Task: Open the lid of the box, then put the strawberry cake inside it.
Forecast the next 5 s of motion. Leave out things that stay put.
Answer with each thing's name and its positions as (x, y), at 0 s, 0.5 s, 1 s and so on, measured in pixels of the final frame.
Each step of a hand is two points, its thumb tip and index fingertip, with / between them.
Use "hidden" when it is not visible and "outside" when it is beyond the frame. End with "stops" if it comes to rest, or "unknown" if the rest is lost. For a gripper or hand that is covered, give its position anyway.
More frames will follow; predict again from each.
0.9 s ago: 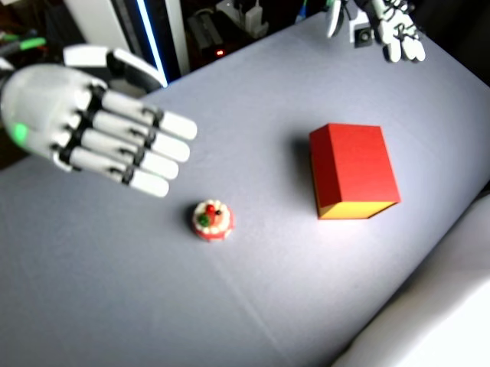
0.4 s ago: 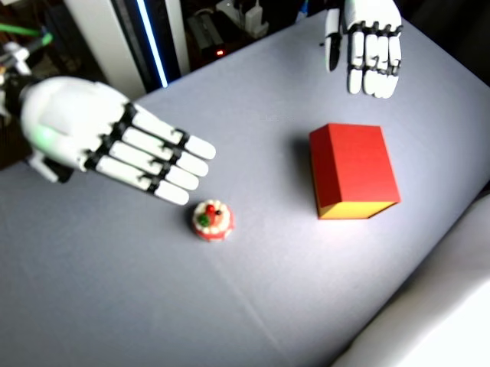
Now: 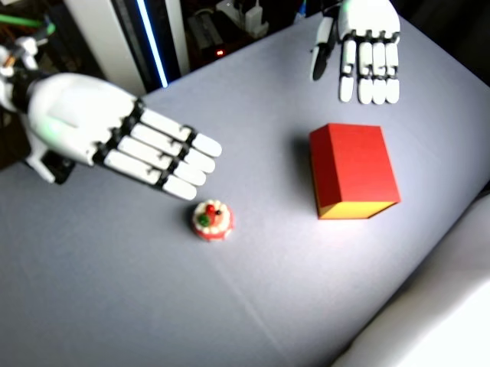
red and yellow lidded box: (354, 171) (354, 171) (354, 171) (354, 171) (355, 172) (363, 172) (378, 167) (388, 163) (378, 168) (367, 173) (358, 177)
left robot hand: (170, 145)/(220, 151) (171, 150)/(220, 155) (171, 153)/(221, 158) (171, 154)/(221, 159) (171, 155)/(220, 160) (170, 156)/(219, 161) (169, 157)/(218, 163) (171, 161)/(219, 167) (182, 178)/(229, 184) (194, 195)/(239, 202) (211, 205)/(254, 213)
right robot hand: (315, 79)/(345, 101) (314, 105)/(336, 131) (318, 121)/(340, 153) (316, 129)/(341, 161) (316, 137)/(345, 169) (335, 135)/(376, 162) (380, 120)/(439, 132) (409, 106)/(478, 108) (380, 95)/(428, 107) (350, 84)/(378, 105) (326, 76)/(337, 104)

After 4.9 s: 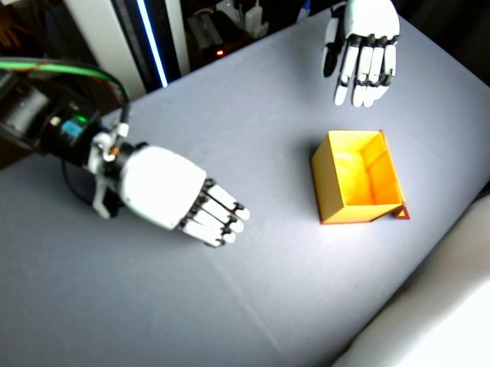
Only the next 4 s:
small strawberry cake: hidden hidden hidden (311, 188) (342, 176) (354, 177) (364, 188) stops
left robot hand: (203, 208)/(247, 216) (242, 195)/(281, 200) (281, 182)/(316, 184) (322, 168)/(350, 171) (348, 157)/(379, 161) (361, 158)/(391, 163) (377, 159)/(435, 153) (376, 139)/(436, 130) (319, 120)/(369, 103)
right robot hand: (327, 76)/(338, 104) (323, 76)/(333, 105) (318, 76)/(327, 106) (315, 79)/(324, 108) (316, 81)/(327, 109) (318, 85)/(329, 112) (318, 88)/(328, 115) (312, 81)/(328, 109) (321, 69)/(342, 99)

